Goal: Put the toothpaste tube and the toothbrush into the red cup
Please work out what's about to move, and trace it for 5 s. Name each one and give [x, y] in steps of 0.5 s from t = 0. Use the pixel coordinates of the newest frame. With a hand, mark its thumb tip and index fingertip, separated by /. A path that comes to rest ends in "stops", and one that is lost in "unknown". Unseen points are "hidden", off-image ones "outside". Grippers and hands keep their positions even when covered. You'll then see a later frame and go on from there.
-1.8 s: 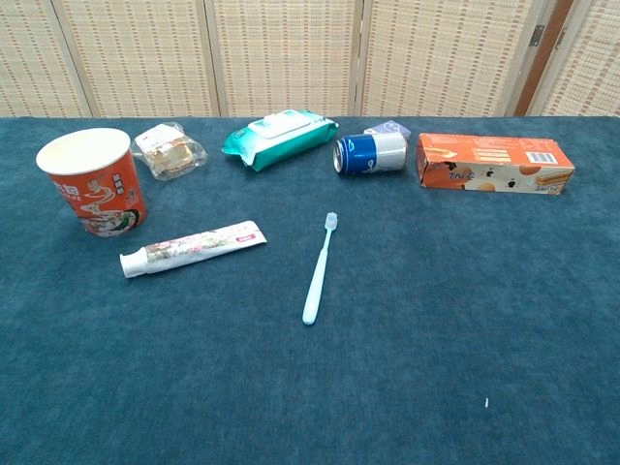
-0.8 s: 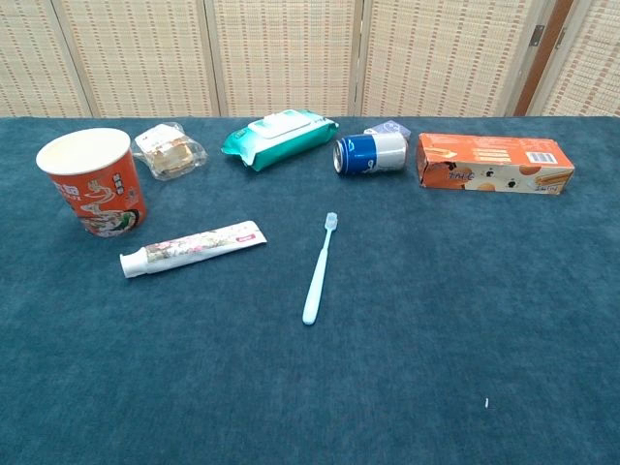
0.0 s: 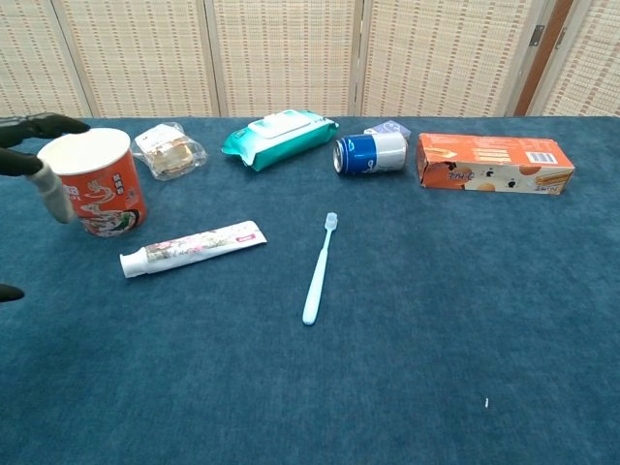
five-fingered robot hand: [20, 294]/[66, 219] [129, 285]/[169, 221] [167, 274]/[217, 198] [171, 271]/[224, 185] [165, 270]/[217, 185] [161, 261]/[213, 184] [174, 260]/[210, 203] [195, 264]/[211, 226] [203, 261]/[213, 229] [200, 259]/[204, 229] [197, 256]/[197, 229]

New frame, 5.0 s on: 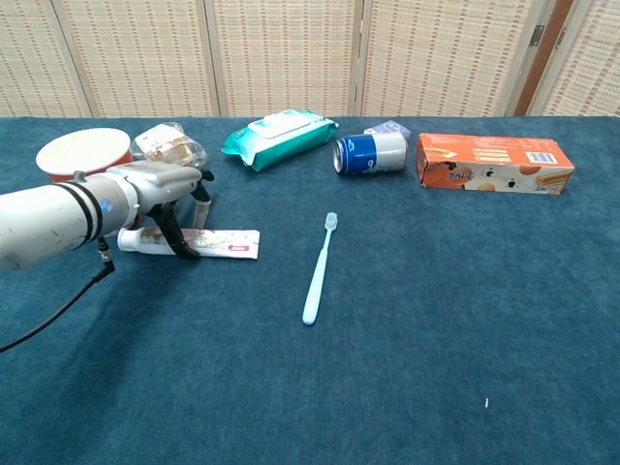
white toothpaste tube: [189, 242] [191, 243] [192, 234] [196, 221] [202, 199] [208, 161] [178, 75] [123, 48] [89, 75] [72, 100] [78, 116]
five-fingered robot hand: [197, 256]/[197, 229] [194, 256]/[198, 229] [192, 250]/[196, 219] [201, 235]/[200, 204] [209, 213]/[207, 179] [215, 176]/[212, 139] [189, 82]/[180, 43] [134, 54]/[119, 14] [100, 77]/[85, 43] [83, 100]/[69, 71] [88, 117]/[76, 90]

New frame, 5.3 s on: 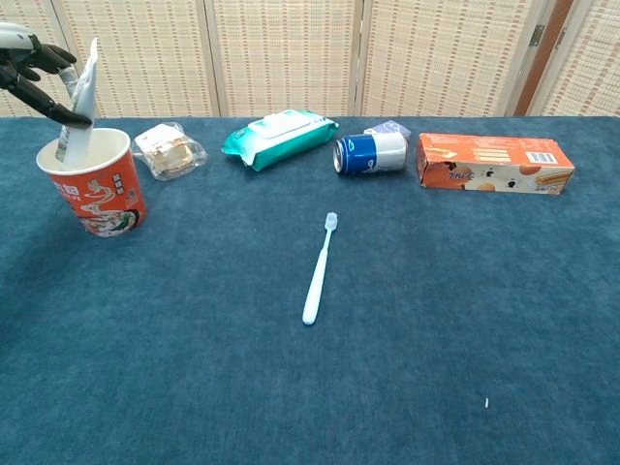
white toothpaste tube: [79, 122] [77, 135] [82, 144] [93, 150] [97, 150] stops
five-fingered robot hand: [88, 123]/[77, 96] [86, 139]/[77, 111] [89, 152]/[81, 122] [97, 158]/[89, 126] [98, 157]/[94, 122] [98, 154]/[97, 120] [96, 150]/[96, 117] [93, 147]/[95, 115] [91, 146]/[99, 110] [89, 141]/[103, 101] [81, 134]/[94, 86]

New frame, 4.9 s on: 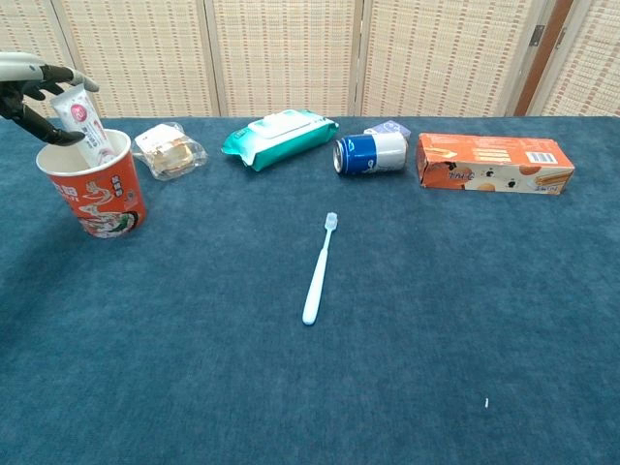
five-fingered robot hand: [82, 137]/[96, 89] [74, 124]/[87, 75] [89, 126]/[103, 54] [143, 180]/[172, 82] [207, 236]/[242, 133] [262, 272]/[294, 171] [295, 269]/[319, 174] [321, 268]/[329, 174] [332, 289]/[342, 193] [334, 306]/[345, 211] [316, 294]/[327, 202]

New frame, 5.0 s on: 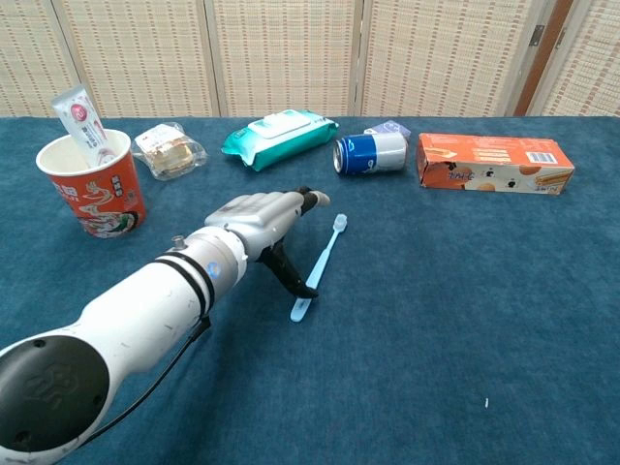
light blue toothbrush: [318, 269] [318, 269] [316, 264] [317, 260] [318, 260] [318, 260] [318, 260] [318, 260] [318, 259] [315, 258] [319, 242]
five-fingered robot hand: [316, 294]/[327, 202] [321, 302]/[333, 208] [307, 294]/[319, 203] [284, 272]/[295, 184] [284, 264]/[290, 193] [305, 273]/[306, 233] [307, 272]/[305, 240] [313, 268]/[311, 250] [311, 267]/[308, 251] [313, 268]/[305, 253] [314, 254]/[308, 237]

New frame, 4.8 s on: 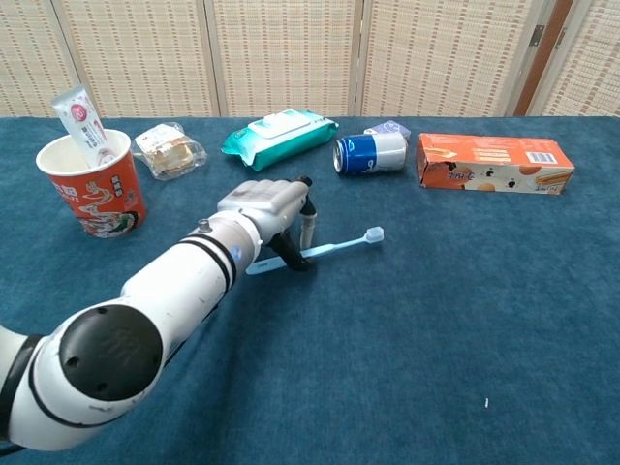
light blue toothbrush: [315, 252] [325, 227] [269, 131] [217, 105] [176, 93] [150, 74] [115, 56] [104, 60] [98, 63] [102, 72] [104, 87]
five-fingered robot hand: [309, 265]/[305, 247] [321, 237]/[313, 222] [261, 144]/[252, 131] [213, 117]/[203, 105] [172, 103]/[163, 93] [146, 85]/[137, 77] [111, 71]/[103, 63] [99, 78]/[90, 71] [93, 84]/[85, 77] [95, 93]/[88, 85] [95, 104]/[93, 95]

